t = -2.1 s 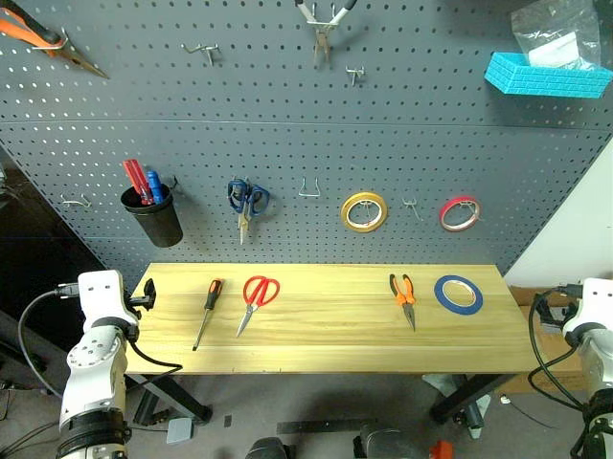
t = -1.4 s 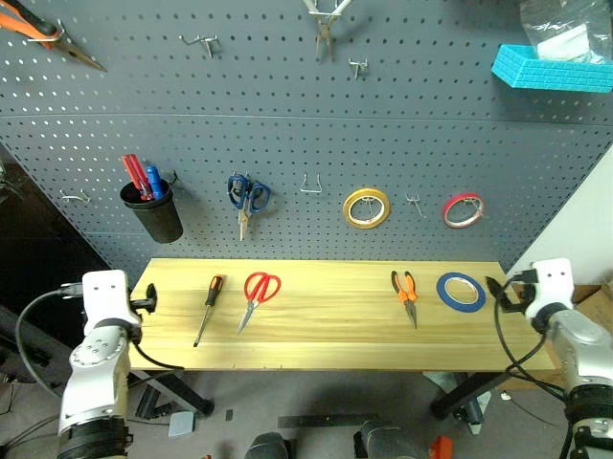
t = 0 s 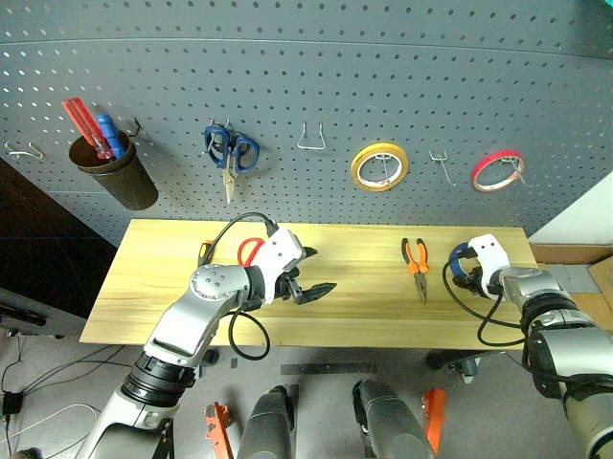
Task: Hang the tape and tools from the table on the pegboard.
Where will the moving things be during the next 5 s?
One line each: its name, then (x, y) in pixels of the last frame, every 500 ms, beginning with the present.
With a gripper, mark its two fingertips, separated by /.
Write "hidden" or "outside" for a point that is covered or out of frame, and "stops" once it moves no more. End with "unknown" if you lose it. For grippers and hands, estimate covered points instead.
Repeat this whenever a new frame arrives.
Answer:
blue tape roll: (473, 263) (471, 265) (480, 241) (458, 208) (445, 184) (436, 174) (433, 173) (434, 174) (435, 173) (440, 175) (441, 174)
orange and black pliers: (417, 266) (417, 267) (414, 263) (415, 264) (416, 265) (415, 265) (413, 263) (398, 262) (374, 229) (343, 93) (313, 55)
left gripper: (318, 251)/(337, 284) (321, 253)/(340, 288) (326, 249)/(344, 284) (327, 231)/(349, 265) (320, 222)/(343, 256) (288, 252)/(298, 291) (293, 252)/(301, 291) (283, 247)/(296, 283) (260, 233)/(283, 265) (229, 201)/(260, 227) (222, 171)/(256, 197)
right gripper: (457, 278)/(476, 273) (458, 280)/(466, 275) (458, 260)/(467, 256) (430, 233)/(442, 225) (415, 219)/(431, 212) (395, 252)/(433, 253) (399, 260)/(423, 261) (389, 264)/(405, 264) (364, 235)/(380, 234) (323, 93)/(344, 96) (291, 53)/(311, 59)

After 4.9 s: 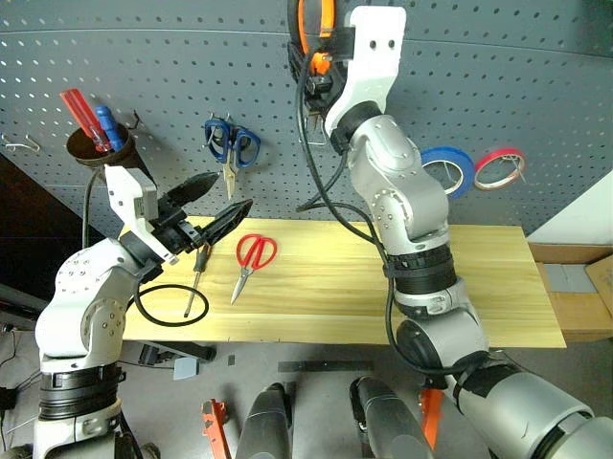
orange and black pliers: (314, 50) (307, 77) (318, 111) (321, 119) (320, 120) stops
red-handled scissors: (253, 261) (254, 261) (256, 260) (257, 260) (256, 260) (254, 260) (253, 259) (242, 236) (229, 201) (216, 165) (225, 177)
left gripper: (219, 173)/(253, 200) (233, 160)/(267, 188) (237, 159)/(271, 188) (237, 167)/(271, 195) (235, 202)/(266, 222) (232, 236)/(259, 247) (228, 270)/(251, 272) (225, 247)/(239, 251) (212, 212)/(229, 219) (198, 178)/(218, 187) (213, 188)/(232, 198)
right gripper: (291, 46)/(312, 52) (289, 81)/(307, 87) (298, 119)/(318, 124) (294, 142)/(331, 136) (293, 191)/(334, 173) (288, 231)/(325, 208) (284, 272)/(316, 244) (294, 265)/(325, 232) (309, 254)/(337, 215) (324, 243)/(349, 198) (303, 208)/(333, 156)

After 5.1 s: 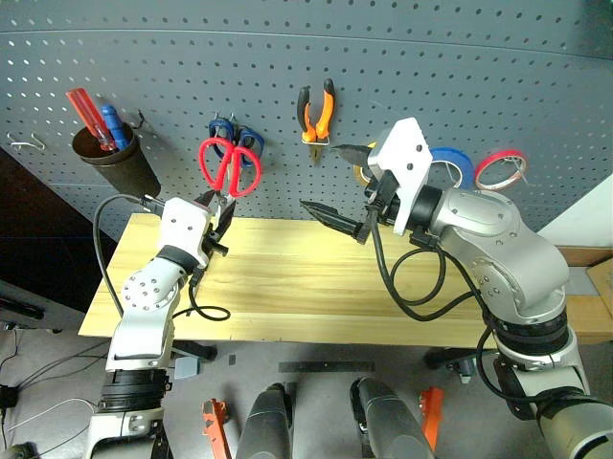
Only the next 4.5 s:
blue tape roll: (441, 175) (434, 174) (443, 170) (443, 166) (445, 165) (444, 171) (442, 178) (439, 182) (430, 191) (414, 204)
orange and black pliers: (316, 120) (309, 119) (315, 113) (314, 107) (314, 105) (319, 112) (322, 120) (322, 126) (318, 139) (310, 161)
red-handled scissors: (227, 180) (226, 158) (228, 150) (224, 144) (224, 142) (229, 148) (235, 155) (237, 159) (240, 169) (241, 189)
black and orange screwdriver: (201, 268) (198, 268) (198, 264) (202, 268) (194, 256) (124, 143) (67, 53) (90, 110) hidden (157, 176)
left gripper: (216, 190)/(235, 200) (192, 249)/(231, 251) (169, 258)/(204, 258) (188, 263)/(211, 265) (186, 248)/(202, 251) (106, 123)/(131, 124) (33, 13)/(69, 15) (51, 36)/(108, 41) (138, 45)/(216, 63) (239, 240)/(278, 256)
right gripper: (299, 201)/(330, 147) (297, 231)/(330, 193) (274, 234)/(308, 203) (274, 230)/(308, 196) (274, 224)/(308, 185) (264, 208)/(295, 158) (254, 196)/(282, 137) (262, 191)/(291, 134) (295, 200)/(326, 149) (364, 269)/(397, 243)

